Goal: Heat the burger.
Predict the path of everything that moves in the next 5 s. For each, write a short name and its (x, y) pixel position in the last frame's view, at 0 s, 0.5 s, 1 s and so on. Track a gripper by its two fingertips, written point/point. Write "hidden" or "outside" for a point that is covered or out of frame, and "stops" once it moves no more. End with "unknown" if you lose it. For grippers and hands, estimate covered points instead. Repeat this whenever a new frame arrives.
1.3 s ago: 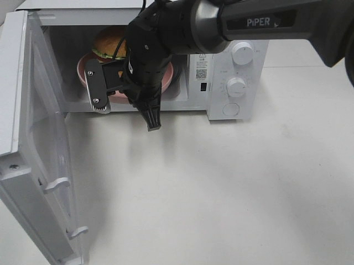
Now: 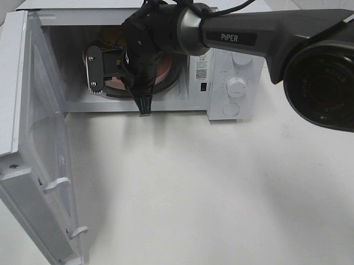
right gripper: (133, 77)/(133, 84) (132, 72)/(132, 89) (132, 66)/(131, 95) (132, 61)/(131, 100) (137, 60)/(137, 107) (145, 60)/(143, 111) (163, 66)/(158, 121) (183, 75)/(175, 132) (202, 83)/(192, 144) (265, 118)/(240, 171) (303, 139)/(269, 188)

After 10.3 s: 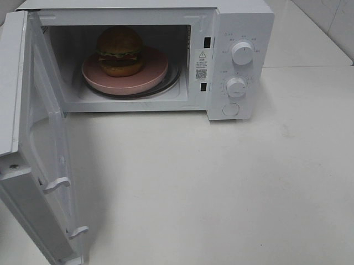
white microwave door: (36, 138) (36, 138) (36, 138) (36, 138) (64, 116) (94, 92) (120, 71) (120, 72) (120, 70) stops
left gripper: outside outside outside outside outside outside (115, 71)/(121, 73) (149, 60)/(155, 62) (174, 57)/(180, 58) (181, 57)/(187, 58) (183, 57)/(190, 58)

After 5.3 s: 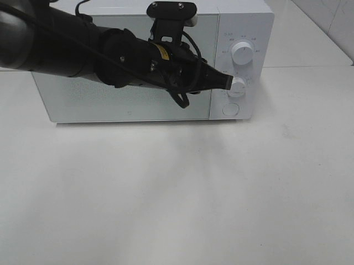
left gripper: (199, 62)/(206, 63) (200, 69)/(209, 71) (160, 80)/(170, 83) (131, 87)/(141, 91) outside outside outside outside outside outside outside

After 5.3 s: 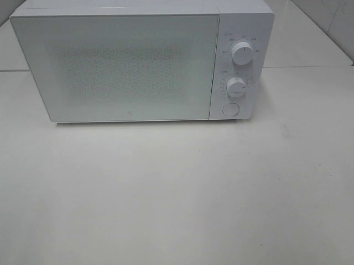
right gripper: outside outside (351, 43)/(337, 55) (348, 43)/(315, 53) (345, 73)/(295, 72) (315, 99)/(263, 99) (293, 110)/(241, 110) (282, 103)/(231, 102) (270, 96)/(221, 95) (264, 88)/(217, 87) (260, 85)/(214, 84)

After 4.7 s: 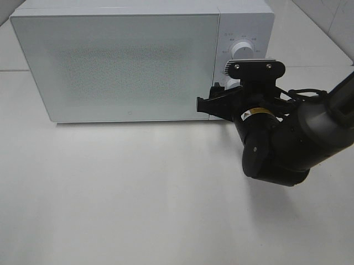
right gripper: (262, 86)/(216, 84) (259, 85)/(213, 84) (260, 86)/(216, 85) (258, 84)/(217, 83) (251, 83)/(222, 82) (247, 84)/(226, 82) (243, 89)/(230, 80) (236, 97)/(237, 77) (234, 96)/(238, 77) stops

